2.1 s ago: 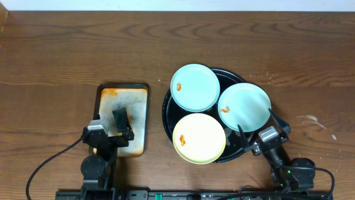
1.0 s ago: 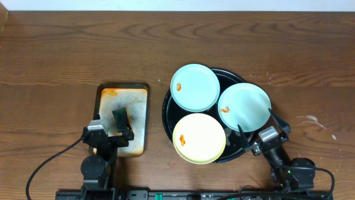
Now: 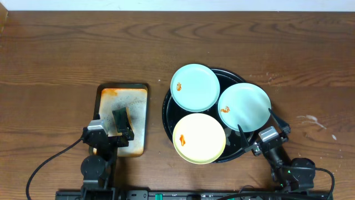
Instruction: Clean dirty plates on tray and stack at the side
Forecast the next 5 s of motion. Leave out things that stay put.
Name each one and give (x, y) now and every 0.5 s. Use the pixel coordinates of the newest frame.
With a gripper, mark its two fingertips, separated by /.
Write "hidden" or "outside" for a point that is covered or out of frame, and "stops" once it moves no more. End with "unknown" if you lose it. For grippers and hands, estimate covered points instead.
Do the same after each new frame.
robot's left gripper: (101, 116)/(125, 115) (107, 115)/(131, 116) (107, 102)/(133, 106) (115, 82)/(140, 82) (105, 107)/(130, 102) (101, 117)/(125, 109) (116, 126)/(124, 123) (122, 125)/(124, 124) (117, 126)/(127, 122) (112, 115)/(124, 110) (114, 114)/(123, 110)
robot's right gripper: (239, 125)/(267, 110) (238, 125)/(266, 110) (239, 123)/(269, 104) (240, 93)/(266, 80) (229, 88)/(250, 80) (232, 88)/(255, 83) (233, 88)/(257, 84) (233, 90)/(257, 86) stops

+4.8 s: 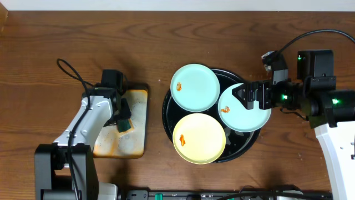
green and yellow sponge: (123, 121) (123, 121) (124, 120) (131, 115) (133, 113) stops
robot's left gripper: (112, 119)/(124, 114) (117, 115)/(123, 113) (122, 114)/(123, 114) (126, 107)/(132, 108) (122, 123)/(136, 120) (126, 121)/(136, 116) (131, 121)/(132, 120) (125, 122)/(126, 122) (120, 123)/(131, 121) (126, 124)/(138, 113) (127, 129)/(134, 112)

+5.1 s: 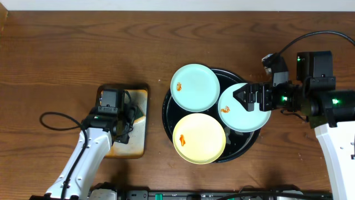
green and yellow sponge: (134, 112) (134, 112) (134, 112) (134, 112) (134, 112) (134, 112) (134, 112) (133, 112) (133, 113) (130, 116) (126, 120)
robot's left gripper: (127, 130)/(133, 111) (128, 133)/(129, 115) (127, 123)/(130, 117) (123, 116)/(133, 112) (120, 116)/(136, 102) (129, 119)/(134, 103) (133, 124)/(133, 109) (130, 119)/(135, 110) (118, 120)/(127, 111) (128, 125)/(133, 110) (126, 125)/(130, 118)

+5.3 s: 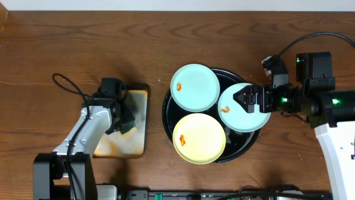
robot's left gripper: (117, 124)/(128, 117) (112, 127)/(128, 120) (113, 122)/(129, 118) (122, 126)/(125, 125) (123, 124)/(124, 123) (122, 121)/(123, 120) (122, 121)/(123, 120) (122, 121)/(123, 120) (122, 121)/(123, 120) (123, 117)/(124, 116) (124, 118)/(125, 118)
robot's right gripper: (234, 96)/(258, 93) (234, 96)/(258, 93) (234, 96)/(259, 93) (235, 96)/(259, 93) (235, 93)/(259, 90) (226, 90)/(249, 90) (216, 84)/(216, 84) (216, 92)/(216, 92) (219, 92)/(219, 92) stops

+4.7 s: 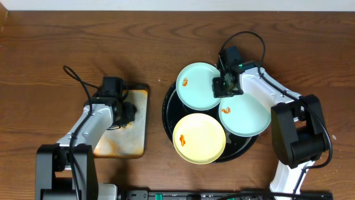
green and yellow sponge: (125, 116) (122, 118) (156, 96) (189, 76) (190, 85) (187, 85) (185, 86) (181, 83) (181, 81) (181, 81) (162, 87)
light blue plate: (200, 86) (200, 86) (200, 86) (200, 86) (199, 86) (198, 87) (197, 87) (194, 87) (190, 88) (190, 89) (197, 87)
robot's left gripper: (124, 118)/(125, 117) (124, 121)/(125, 121) (145, 89)/(146, 89) (185, 78)/(186, 79) (194, 88)/(195, 88) (186, 84)/(187, 84) (175, 85)/(176, 85) (175, 86)/(176, 86) (177, 80)/(178, 80) (176, 81)/(178, 81) (172, 85)/(174, 85)
robot's right gripper: (219, 92)/(219, 92) (219, 92)/(219, 92) (219, 92)/(219, 92) (219, 92)/(219, 92) (220, 92)/(220, 92) (220, 93)/(220, 93) (217, 94)/(217, 94) (211, 90)/(222, 89) (212, 87)/(224, 86) (210, 90)/(210, 90) (221, 79)/(221, 79)

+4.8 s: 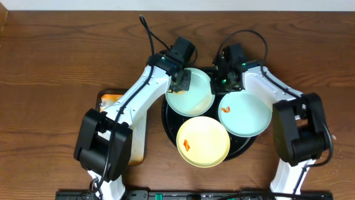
green and yellow sponge: (180, 83) (135, 94) (117, 107) (118, 113) (118, 113) (137, 100) (168, 85) (188, 87) (194, 92) (200, 97) (191, 95)
light blue plate: (190, 92) (206, 80) (212, 76) (211, 75) (207, 76) (206, 83) (206, 89) (208, 91) (210, 92) (211, 93) (212, 94)
robot's left gripper: (176, 83)/(177, 83) (133, 85)/(134, 85) (118, 112)/(120, 112) (118, 113)/(120, 112) (118, 112)/(119, 112) (130, 106)/(131, 105) (172, 87)/(173, 87) (188, 92)/(189, 92) (198, 96)/(200, 95) (197, 99)/(198, 98) (187, 94)/(188, 94)
robot's right gripper: (213, 88)/(213, 88) (230, 72)/(230, 72) (229, 67)/(229, 67) (225, 62)/(225, 62) (221, 62)/(221, 62) (228, 69)/(228, 69) (225, 76)/(225, 76) (226, 80)/(226, 80) (228, 79)/(228, 79) (230, 80)/(230, 80) (231, 82)/(231, 82)

